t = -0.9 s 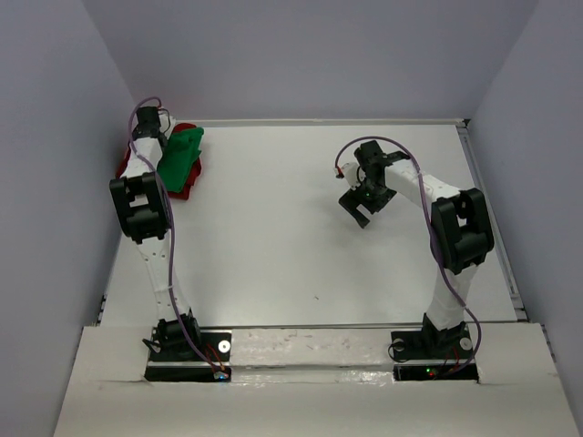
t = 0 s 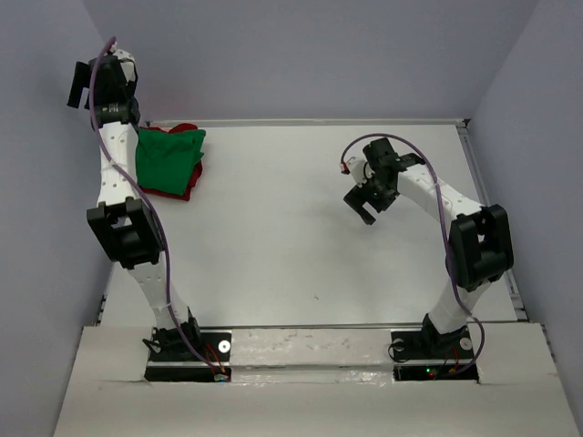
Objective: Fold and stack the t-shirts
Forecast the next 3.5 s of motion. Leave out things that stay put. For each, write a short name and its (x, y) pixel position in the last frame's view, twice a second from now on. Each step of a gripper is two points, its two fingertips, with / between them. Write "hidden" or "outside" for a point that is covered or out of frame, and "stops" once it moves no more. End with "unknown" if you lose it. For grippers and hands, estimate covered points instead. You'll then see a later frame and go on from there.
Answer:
robot's left gripper: (71, 99)/(105, 109) (147, 169)/(179, 173) (179, 201)/(208, 212) (175, 202)/(205, 212) (144, 194)/(180, 198) (143, 195)/(179, 198) (145, 197)/(180, 202) (148, 198)/(183, 204)
robot's right gripper: (366, 222)/(385, 202) (395, 202)/(422, 185) (393, 216)/(423, 206) (392, 215)/(421, 206) (379, 214)/(406, 203) (375, 217)/(400, 205) (380, 215)/(407, 203) (382, 215)/(408, 203)

